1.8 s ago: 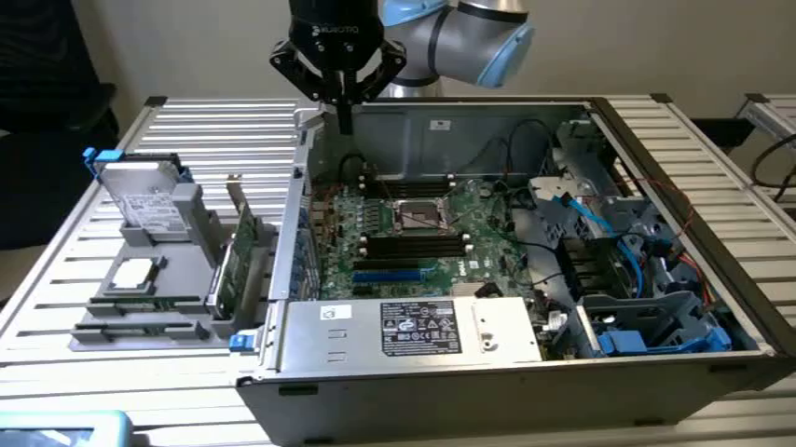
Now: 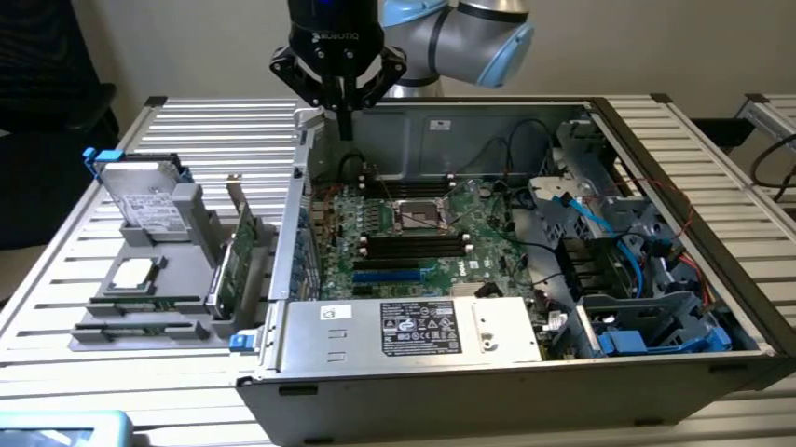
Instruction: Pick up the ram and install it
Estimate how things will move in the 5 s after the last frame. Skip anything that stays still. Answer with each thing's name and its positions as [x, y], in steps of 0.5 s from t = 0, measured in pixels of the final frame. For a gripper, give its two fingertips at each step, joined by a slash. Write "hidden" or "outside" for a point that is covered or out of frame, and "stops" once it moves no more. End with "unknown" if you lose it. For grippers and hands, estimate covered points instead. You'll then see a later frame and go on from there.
gripper: [347, 137]/[347, 137] [346, 140]/[345, 140] [341, 142]/[341, 142] [332, 142]/[331, 142] [322, 142]/[322, 142] [310, 142]/[309, 142] [297, 141]/[296, 141] [282, 141]/[281, 140] [265, 141]/[264, 141] [248, 145]/[248, 145] [234, 150]/[234, 150]

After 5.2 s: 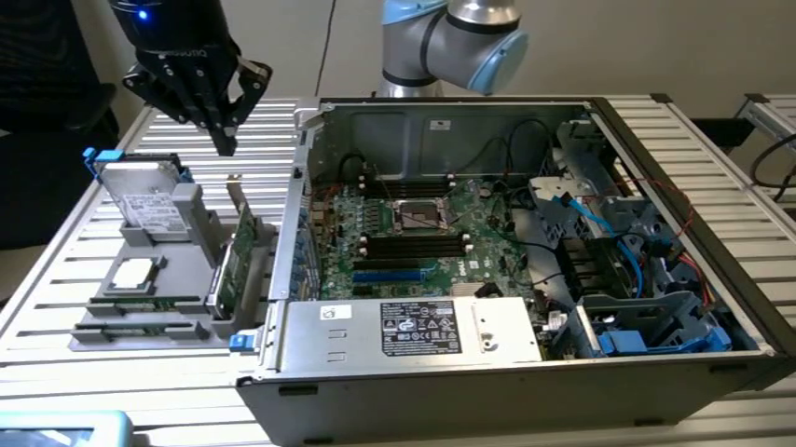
gripper: [229, 152]/[229, 152] [217, 157]/[217, 157] [206, 163]/[206, 163] [196, 170]/[195, 170] [181, 177]/[181, 177] [167, 184]/[166, 184] [154, 192]/[153, 192] [143, 201]/[143, 201] [130, 208]/[130, 208] [121, 213]/[121, 213] [114, 217]/[114, 217]

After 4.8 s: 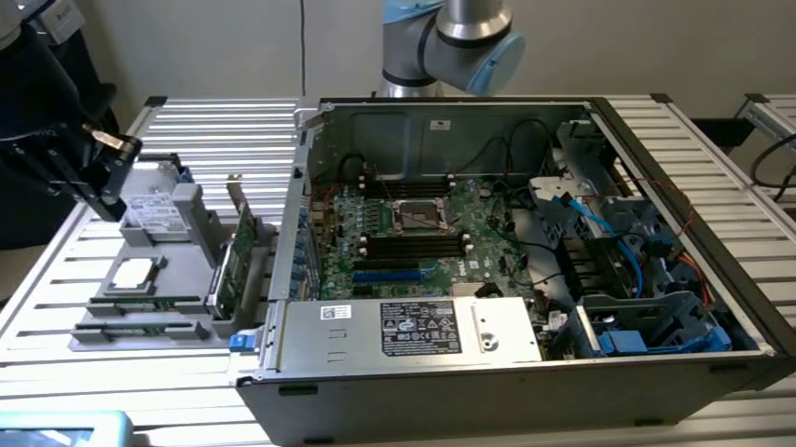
gripper: [117, 216]/[117, 216] [111, 219]/[111, 219] [111, 219]/[110, 219] [111, 219]/[110, 219] [111, 219]/[110, 219] [110, 219]/[109, 219] [108, 219]/[108, 219] [107, 219]/[106, 219] stops

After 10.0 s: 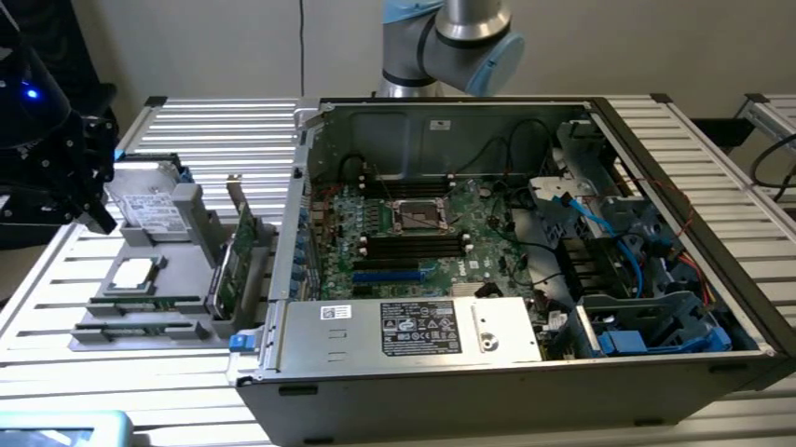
gripper: [105, 229]/[105, 230] [107, 229]/[107, 230] [107, 229]/[107, 230] [107, 229]/[106, 230] [107, 229]/[106, 230] [108, 228]/[106, 231] [111, 222]/[102, 238] [114, 224]/[102, 245] [112, 231]/[100, 253] [112, 243]/[101, 265] [115, 250]/[104, 271]

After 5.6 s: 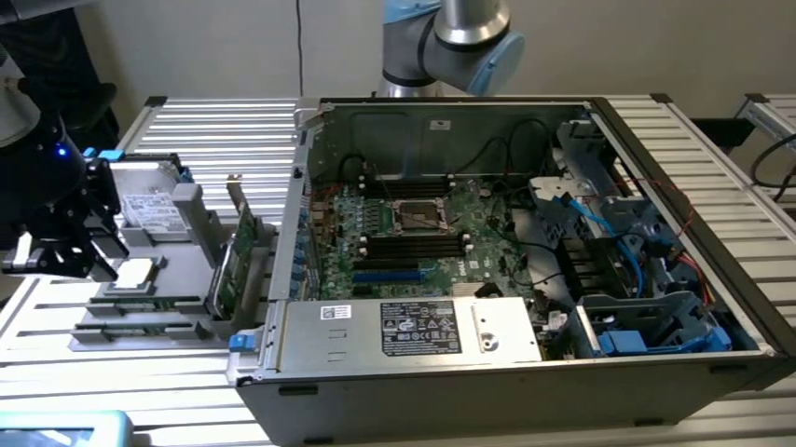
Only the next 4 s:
gripper: [118, 257]/[108, 279] [121, 265]/[111, 287] [125, 273]/[115, 295] [130, 280]/[121, 302] [133, 290]/[124, 312] [140, 295]/[131, 317] [143, 301]/[134, 323] [147, 305]/[138, 327] [150, 310]/[142, 331]

